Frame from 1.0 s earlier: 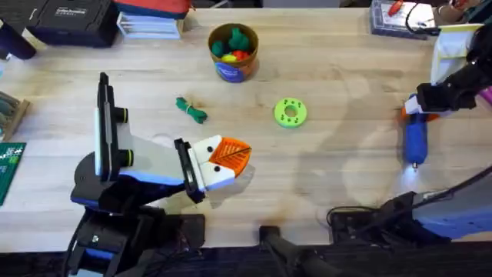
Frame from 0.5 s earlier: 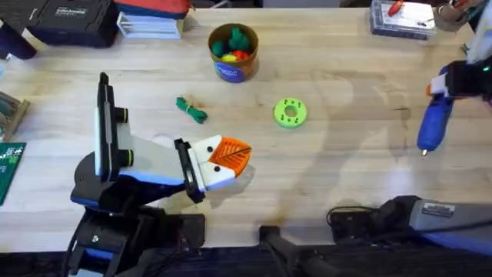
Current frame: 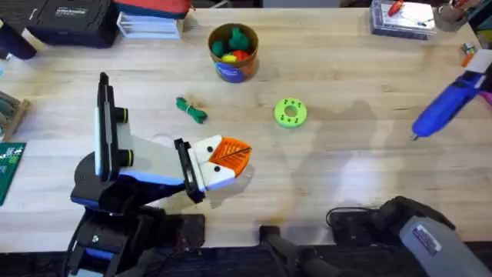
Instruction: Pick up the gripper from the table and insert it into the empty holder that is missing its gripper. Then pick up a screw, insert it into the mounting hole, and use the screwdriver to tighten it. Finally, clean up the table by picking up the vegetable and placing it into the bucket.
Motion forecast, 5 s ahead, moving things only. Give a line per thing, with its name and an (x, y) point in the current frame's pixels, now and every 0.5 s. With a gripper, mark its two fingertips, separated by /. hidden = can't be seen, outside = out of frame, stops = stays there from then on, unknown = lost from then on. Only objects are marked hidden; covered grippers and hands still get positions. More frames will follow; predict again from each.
blue electric screwdriver: (451, 101) (363, 43) (246, 56) (200, 67) (197, 73) (198, 78) (198, 79) (197, 79) (208, 70) (237, 48) hidden
right gripper: (464, 66)/(484, 78) (380, 2)/(397, 0) (236, 18)/(257, 3) (179, 57)/(194, 34) (174, 67)/(191, 38) (176, 73)/(191, 43) (177, 75)/(191, 44) (176, 75)/(190, 45) (187, 66)/(201, 37) (218, 45)/(231, 18) (302, 72)/(307, 50)

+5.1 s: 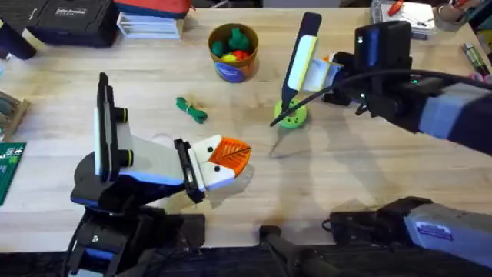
green toy vegetable bundle: (191, 110) (191, 110) (191, 110) (191, 110) (191, 110) (191, 110) (191, 110) (191, 108) (195, 91) (217, 42) (240, 46)
left gripper: (251, 147)/(251, 149) (251, 147)/(251, 149) (245, 138)/(256, 160) (199, 116)/(228, 128) (162, 97)/(205, 100) (163, 99)/(203, 94) (166, 113)/(204, 100) (174, 117)/(203, 103) (192, 92)/(203, 84) (213, 44)/(224, 35) (235, 49)/(246, 39)
right gripper: (321, 80)/(324, 58) (330, 88)/(334, 69) (323, 105)/(343, 70) (321, 99)/(343, 69) (320, 93)/(343, 67) stops

